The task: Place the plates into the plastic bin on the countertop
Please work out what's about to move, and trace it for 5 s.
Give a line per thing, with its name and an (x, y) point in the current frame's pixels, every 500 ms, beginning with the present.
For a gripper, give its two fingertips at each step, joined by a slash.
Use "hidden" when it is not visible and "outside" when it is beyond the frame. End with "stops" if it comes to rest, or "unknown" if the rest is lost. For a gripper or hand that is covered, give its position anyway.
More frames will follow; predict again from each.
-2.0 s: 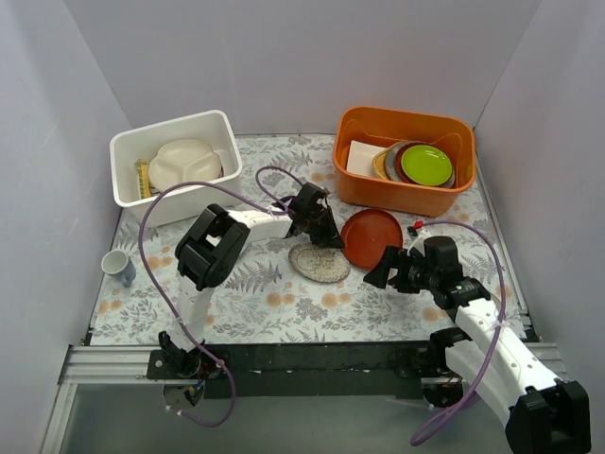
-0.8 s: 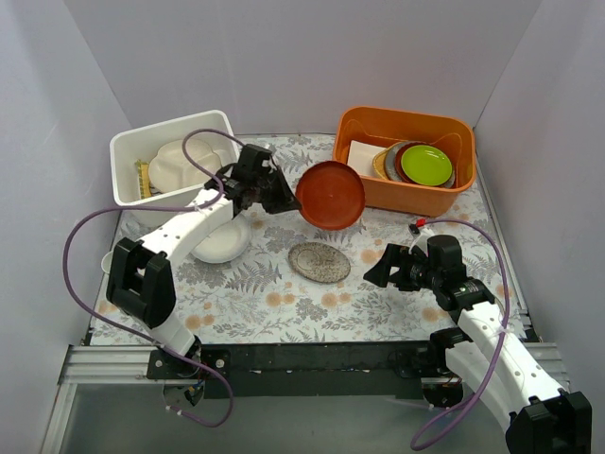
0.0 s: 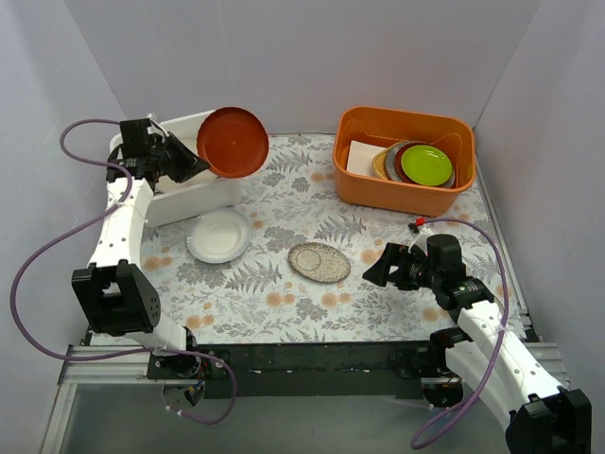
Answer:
red plate: (233, 142) (199, 142) (191, 152) (187, 162) stops
robot's left gripper: (207, 165)/(208, 164) (176, 167)/(177, 165) (170, 177)/(170, 175) (166, 185)/(167, 183) (161, 186)/(169, 171) (155, 179)/(168, 155) (174, 201)/(189, 179) (210, 256)/(222, 235) (220, 279)/(231, 256) (220, 277)/(227, 253) (221, 268)/(224, 252)
robot's right gripper: (364, 274)/(385, 276) (363, 276)/(385, 278) (363, 276)/(385, 279) (363, 276)/(385, 279) (363, 276)/(385, 278) (360, 276)/(381, 278) (340, 277)/(362, 278) (308, 281)/(330, 279) stops

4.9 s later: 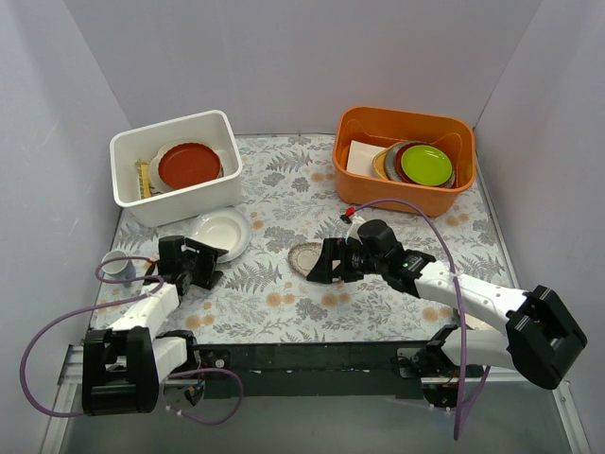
white plate: (219, 235) (225, 230) (223, 234) (226, 246) (230, 243) (228, 222) (225, 197) (215, 172) (191, 152) (188, 153) (185, 154)
robot's left gripper: (221, 271)/(225, 251) (225, 254)/(225, 252) (224, 253)/(225, 251) (225, 264)/(226, 262) (226, 262)/(227, 260) (225, 246)/(225, 245) (220, 220)/(221, 218) (215, 193)/(216, 191) (185, 172)/(185, 170) stops
robot's right gripper: (307, 277)/(329, 274) (311, 280)/(333, 277) (313, 279)/(334, 276) (315, 277)/(337, 274) (317, 280)/(339, 277) (317, 280)/(340, 277) (318, 279)/(341, 277) (322, 279)/(344, 276) (325, 281)/(348, 279) stops

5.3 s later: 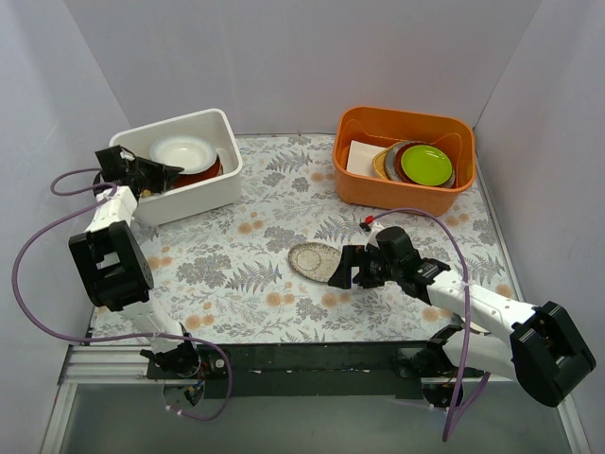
speckled oval plate: (320, 262) (320, 262) (320, 262) (320, 262) (320, 262) (320, 262) (320, 262) (324, 260) (319, 263) (314, 262) (310, 249)
robot's left gripper: (181, 171)/(181, 168) (172, 177)/(173, 161) (171, 177)/(171, 147) (174, 180)/(174, 149) (234, 194)/(250, 171) (269, 256)/(290, 241) (287, 265)/(297, 257) (296, 263)/(298, 261) (294, 264)/(296, 262) (285, 264)/(287, 263) (283, 248)/(285, 247)
robot's right gripper: (329, 281)/(352, 280) (329, 281)/(352, 279) (330, 280)/(352, 278) (332, 278)/(354, 276) (336, 280)/(359, 280) (343, 283)/(366, 285) (346, 284)/(368, 286) (346, 283)/(368, 286) (349, 282)/(370, 285) (348, 279)/(369, 281) (348, 278)/(368, 280)

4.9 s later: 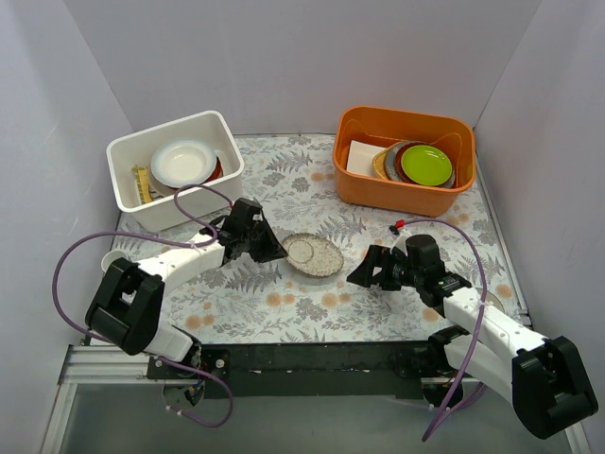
speckled oval plate: (312, 254) (296, 215) (283, 172) (250, 153) (204, 143) (184, 157) (182, 163) stops
robot's left gripper: (283, 254)/(286, 252) (268, 218)/(270, 216) (254, 177)/(256, 175) (230, 162)/(232, 159) (178, 157)/(179, 154) (159, 174)/(160, 171) (158, 181)/(159, 179) (158, 183)/(159, 178) (155, 189)/(160, 169) (148, 184)/(158, 156) (172, 175)/(190, 151)

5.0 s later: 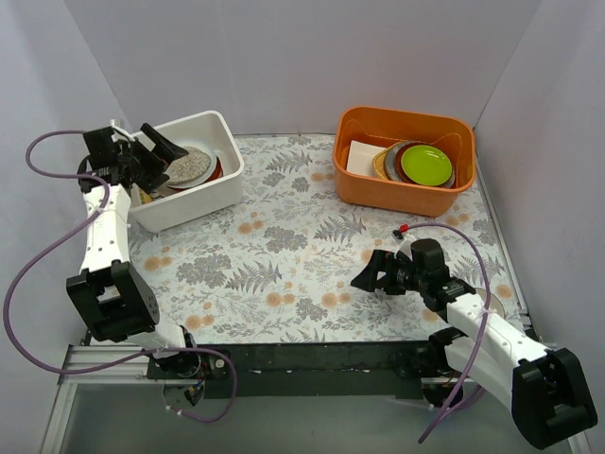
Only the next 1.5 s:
robot's left gripper: (169, 176)/(187, 151) (213, 179)/(238, 166) (225, 221)/(256, 212) (219, 252)/(250, 241)
robot's right gripper: (352, 282)/(372, 284) (358, 273)/(381, 275) (374, 270)/(402, 272) (389, 264)/(419, 269)

